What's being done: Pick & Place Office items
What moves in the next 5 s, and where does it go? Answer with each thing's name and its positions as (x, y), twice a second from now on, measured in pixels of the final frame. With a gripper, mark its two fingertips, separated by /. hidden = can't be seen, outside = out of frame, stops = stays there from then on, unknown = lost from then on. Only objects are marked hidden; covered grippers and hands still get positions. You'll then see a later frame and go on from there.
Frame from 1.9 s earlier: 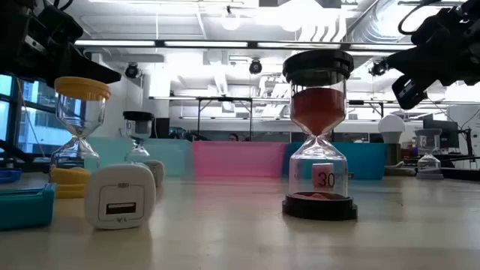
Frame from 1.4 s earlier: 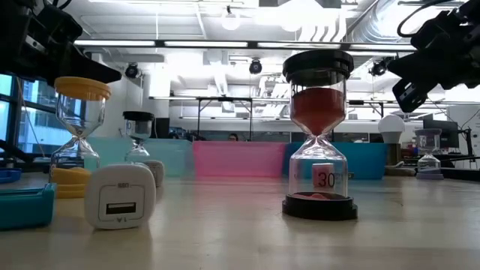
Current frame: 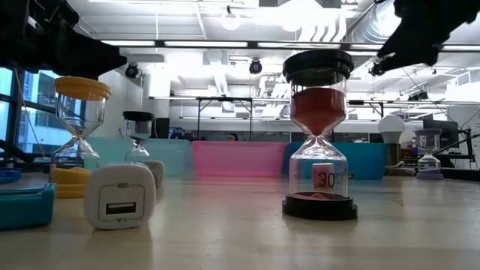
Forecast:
small purple hourglass: (428, 154) (428, 154) (428, 154) (428, 154) (428, 154) (428, 154) (428, 154) (430, 154) (435, 154) (438, 154) hidden
robot's right gripper: (376, 59)/(380, 70) (407, 90)/(428, 89) (411, 101)/(434, 99) (409, 114)/(432, 112) (413, 121)/(436, 119) (417, 140)/(439, 138) (415, 141)/(435, 139) (418, 150)/(433, 148) (425, 149)/(438, 148) (428, 141)/(441, 139) (390, 100)/(401, 101)

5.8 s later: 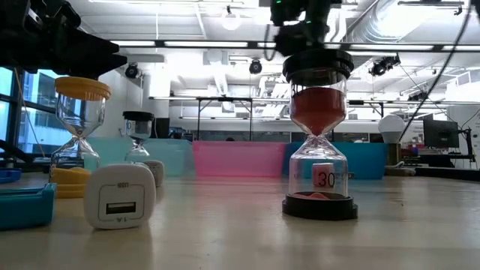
robot's left gripper: (123, 64)/(115, 55) (122, 65)/(114, 56) (122, 67)/(114, 57) (122, 75)/(114, 66) stops
robot's right gripper: (294, 87)/(301, 92) (264, 107)/(270, 112) (257, 126)/(264, 131) (244, 121)/(250, 125) (255, 61)/(260, 69) (310, 28)/(312, 41) (339, 84)/(335, 86) (340, 137)/(335, 138) (326, 145)/(322, 146) (325, 152)/(325, 152) (321, 154)/(322, 154)

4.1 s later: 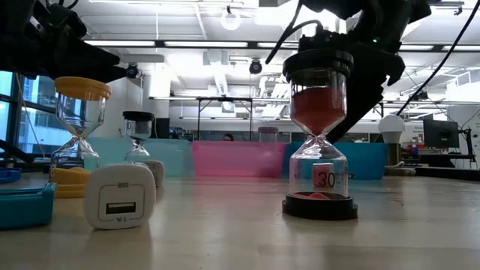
robot's right gripper: (324, 146)/(321, 147) (325, 151)/(325, 151) (324, 159)/(326, 159) (324, 173)/(325, 173) (323, 180)/(324, 180) (313, 193)/(314, 192) (317, 177)/(318, 178) (322, 115)/(323, 117) (299, 89)/(302, 90) (285, 124)/(290, 126) (290, 154)/(295, 155)

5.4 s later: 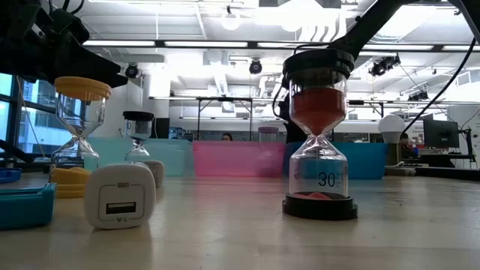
robot's right gripper: (286, 153)/(294, 154) (283, 96)/(293, 99) (334, 6)/(336, 36) outside outside outside outside outside outside outside outside

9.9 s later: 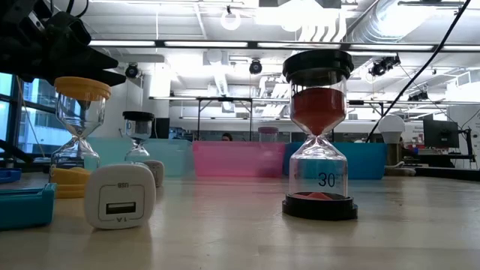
black USB stick: hidden hidden hidden hidden hidden (420, 48) (286, 25) (203, 2) (189, 3) (183, 6) (184, 7)
robot's left gripper: (120, 83)/(112, 71) (120, 83)/(112, 72) (120, 83)/(112, 72) (120, 83)/(112, 72) (120, 83)/(112, 72) (121, 32)/(109, 18) (111, 3)/outside (126, 14)/(110, 1) outside outside outside

